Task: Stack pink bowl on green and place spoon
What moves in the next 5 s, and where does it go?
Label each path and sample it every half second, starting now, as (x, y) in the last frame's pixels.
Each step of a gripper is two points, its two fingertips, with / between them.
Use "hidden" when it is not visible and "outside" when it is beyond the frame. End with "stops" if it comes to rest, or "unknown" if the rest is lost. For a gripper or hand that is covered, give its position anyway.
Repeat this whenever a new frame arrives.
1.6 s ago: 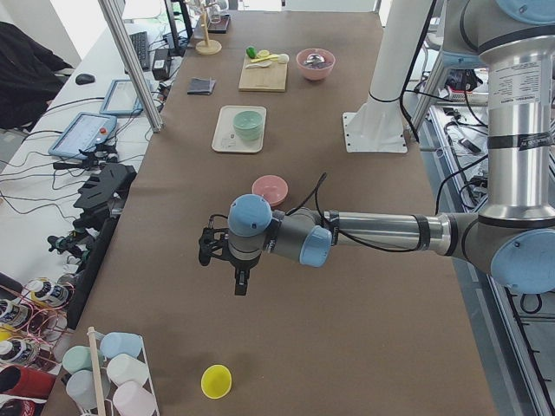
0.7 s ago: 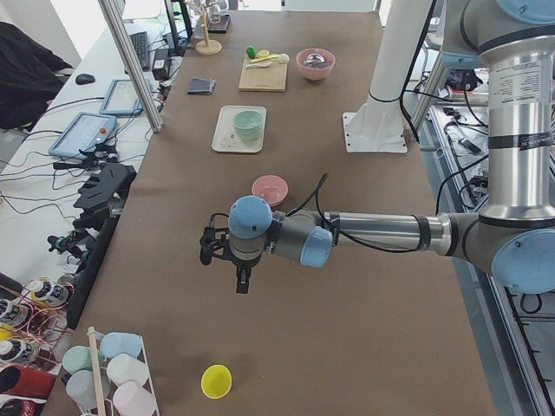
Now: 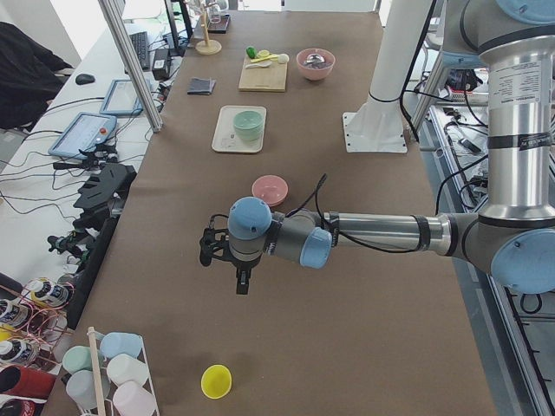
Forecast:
robot's left gripper: (242, 287)/(245, 256) (241, 286)/(244, 255) (241, 286)/(244, 255) (241, 286)/(244, 255) (230, 271)/(235, 241) (234, 225)/(239, 198) (236, 202)/(239, 178) (251, 211)/(254, 189) (264, 215)/(265, 196) (266, 208)/(266, 201) (266, 206)/(267, 202)

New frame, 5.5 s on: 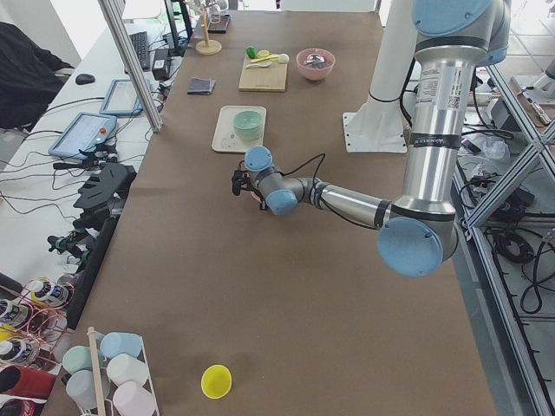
small pink bowl: (269, 189) (266, 174) (264, 160) (262, 148) hidden hidden hidden hidden (240, 119) hidden hidden
white spoon: (259, 65) (259, 65) (259, 65) (259, 65) (259, 65) (259, 65) (259, 65) (259, 65) (258, 63) (255, 60) (253, 56)
robot's left gripper: (267, 204)/(267, 202) (272, 195)/(272, 195) (272, 181)/(272, 180) (251, 149)/(251, 148) (245, 131)/(245, 131) (244, 131)/(244, 130) (244, 131)/(244, 130) (243, 132)/(243, 131) (243, 133)/(243, 132) (243, 134)/(242, 133) (241, 129)/(241, 129)
robot's right gripper: (278, 9)/(277, 3) (276, 9)/(276, 3) (264, 22)/(265, 16) (259, 48)/(258, 39) (257, 63)/(255, 53) (256, 69)/(254, 61) (255, 71)/(253, 64) (255, 69)/(253, 65) (255, 69)/(253, 64) (253, 66)/(253, 64) (249, 58)/(249, 57)

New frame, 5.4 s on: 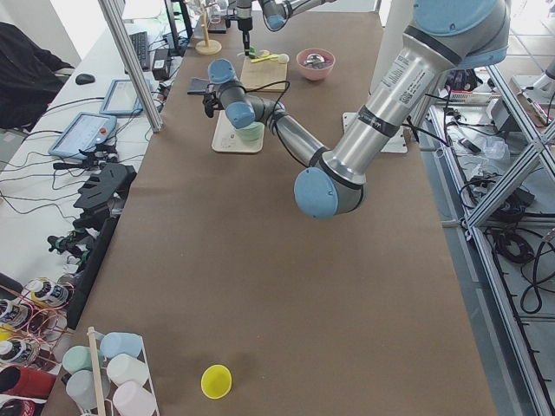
white spoon: (251, 53) (248, 50) (245, 49) (245, 49) (245, 49) (245, 49) (246, 49) (247, 60) (248, 72) (249, 88) (247, 98)
robot's left gripper: (242, 125)/(242, 124) (247, 125)/(247, 125) (249, 122)/(249, 122) (246, 124)/(246, 123) (245, 125)/(245, 124) (245, 127)/(245, 123) (245, 130)/(244, 112) (234, 136)/(232, 116) (220, 163)/(217, 141) (212, 185)/(213, 161) (213, 190)/(214, 166)
robot's right gripper: (247, 56)/(246, 55) (243, 52)/(243, 51) (241, 51)/(241, 49) (242, 50)/(242, 49) (242, 50)/(242, 49) (242, 50)/(242, 49) (241, 50)/(241, 49) (238, 53)/(239, 52) (244, 78)/(245, 77) (244, 93)/(245, 91) (237, 107)/(238, 106)

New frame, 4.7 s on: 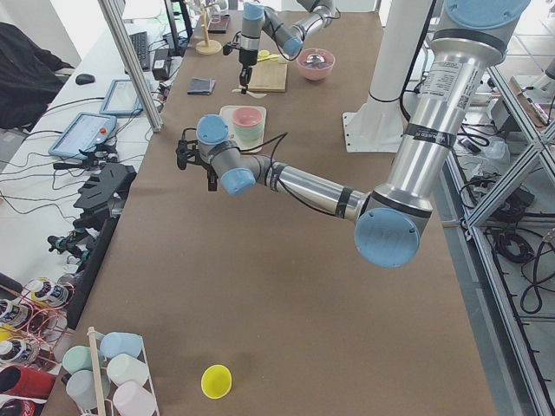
white spoon: (250, 93) (245, 101) (241, 107) (240, 110) (239, 113) stops
robot's left gripper: (212, 187)/(213, 163) (213, 190)/(214, 166) (213, 190)/(214, 166) (213, 190)/(214, 167) (189, 193)/(190, 167) (176, 242)/(180, 212) (198, 276)/(203, 246) (217, 297)/(220, 266) stops
robot's right gripper: (241, 98)/(242, 97) (237, 108)/(238, 107) (236, 109)/(237, 107) (234, 107)/(238, 102) (236, 75)/(239, 69) (256, 32)/(255, 19) (269, 11)/outside (276, 3)/outside (278, 5)/outside stops

